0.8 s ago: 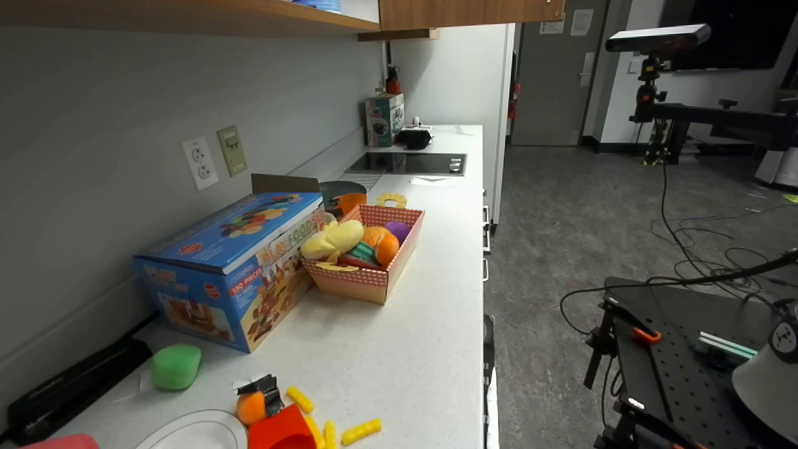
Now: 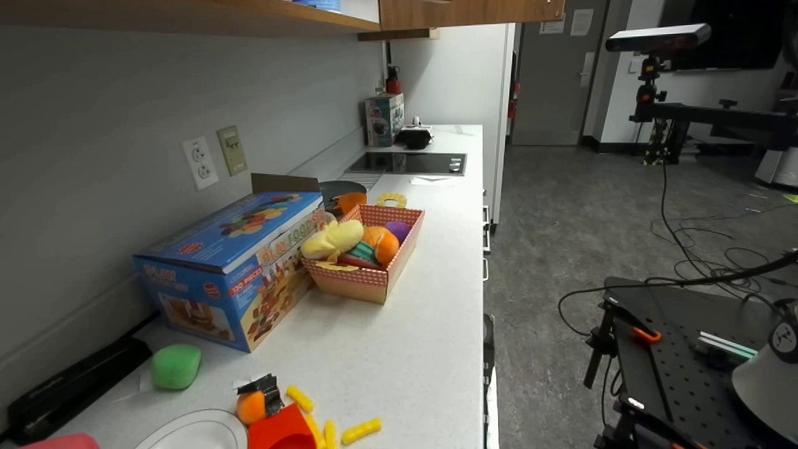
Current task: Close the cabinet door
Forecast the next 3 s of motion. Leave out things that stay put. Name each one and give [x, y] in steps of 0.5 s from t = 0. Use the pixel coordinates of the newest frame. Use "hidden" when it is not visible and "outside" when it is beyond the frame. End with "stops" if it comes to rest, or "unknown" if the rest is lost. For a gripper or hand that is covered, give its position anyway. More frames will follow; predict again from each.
wooden cabinet door: hidden [305, 5] [276, 5] stops

